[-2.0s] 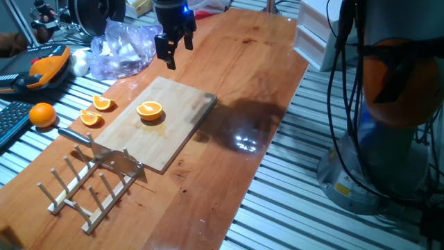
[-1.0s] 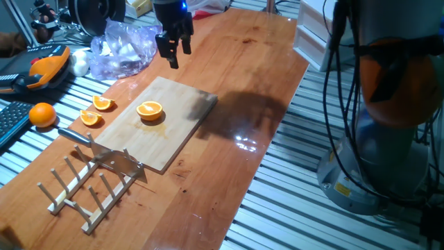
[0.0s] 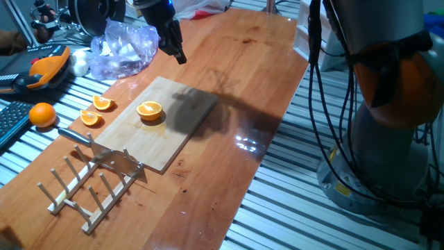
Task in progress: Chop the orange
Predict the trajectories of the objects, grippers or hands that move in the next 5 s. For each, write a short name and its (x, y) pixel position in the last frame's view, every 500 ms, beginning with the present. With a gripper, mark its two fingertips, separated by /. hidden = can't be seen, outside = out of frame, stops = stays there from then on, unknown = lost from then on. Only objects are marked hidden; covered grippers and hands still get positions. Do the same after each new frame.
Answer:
gripper: (182, 63)/(182, 62) (182, 62)/(182, 62) (182, 62)/(182, 62) (182, 63)/(182, 63) (182, 62)/(182, 62) (182, 63)/(182, 63) (181, 63)/(181, 63) (181, 63)/(181, 63) (181, 63)/(181, 63) (170, 67)/(172, 66) (164, 88)/(165, 86)

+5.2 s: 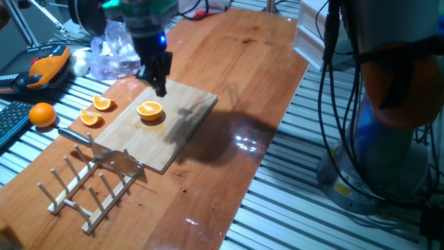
gripper: (160, 94)/(162, 92) (158, 97)/(158, 97) (158, 97)/(158, 97) (152, 98)/(152, 97) (123, 110)/(126, 107) (108, 134)/(116, 127) (105, 145)/(113, 138) (106, 153)/(115, 146) stops

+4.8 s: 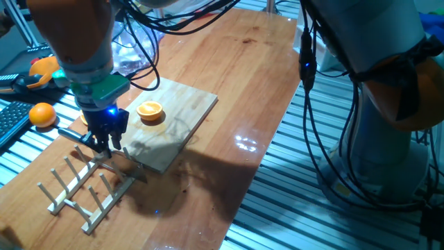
steel cleaver: (108, 156) (108, 156) (108, 156) (108, 156) (108, 156) (108, 155) (107, 147) (113, 128) (123, 116) (132, 105) (139, 99)
gripper: (106, 155)/(115, 148) (107, 155)/(115, 147) (103, 157)/(111, 149) (100, 159)/(108, 151) (104, 156)/(106, 154) (104, 155)/(104, 154) (102, 144)/(103, 143) (107, 128)/(108, 128) (114, 110)/(115, 109) (126, 102)/(127, 102) (136, 94)/(137, 94)

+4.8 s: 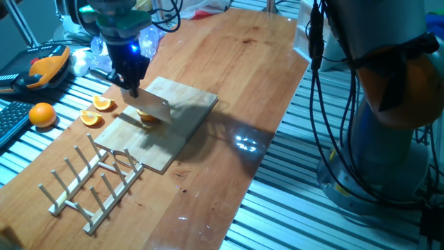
steel cleaver: (138, 99) (141, 98) (142, 99) (146, 94) (148, 90) (146, 91) (145, 92) (144, 93) (144, 94) stops
gripper: (134, 95)/(134, 95) (136, 94)/(137, 94) (136, 94)/(137, 94) (140, 90)/(140, 89) (144, 85)/(145, 85) (142, 86)/(142, 86) (140, 88)/(141, 87) (140, 89)/(140, 89) (140, 90)/(140, 90) stops

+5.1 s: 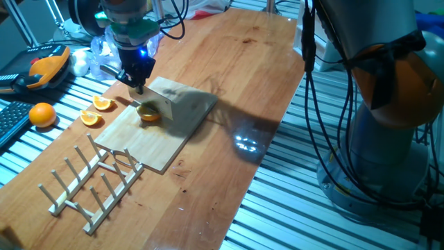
steel cleaver: (144, 97) (142, 98) (142, 99) (142, 101) (142, 102) (142, 103) (144, 105) (144, 106) stops
gripper: (139, 93)/(139, 92) (138, 95)/(138, 95) (137, 96)/(138, 96) (137, 98)/(137, 98) (137, 98)/(138, 98) (137, 99)/(138, 99) (139, 103)/(139, 102) (140, 104)/(140, 103) stops

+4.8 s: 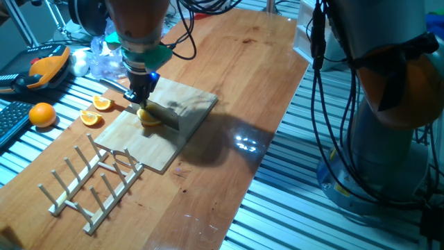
steel cleaver: (146, 108) (147, 110) (147, 111) (146, 110) (143, 105) (136, 103) (133, 108) (134, 109) (134, 108) (125, 108) (112, 117)
gripper: (142, 106)/(142, 106) (142, 107)/(143, 107) (143, 110)/(143, 109) (141, 111)/(142, 110) (138, 104)/(139, 104) (129, 98)/(129, 98) (127, 107)/(127, 107) (127, 108)/(127, 107) (127, 108)/(127, 107) (121, 108)/(122, 108) (103, 111)/(103, 111)

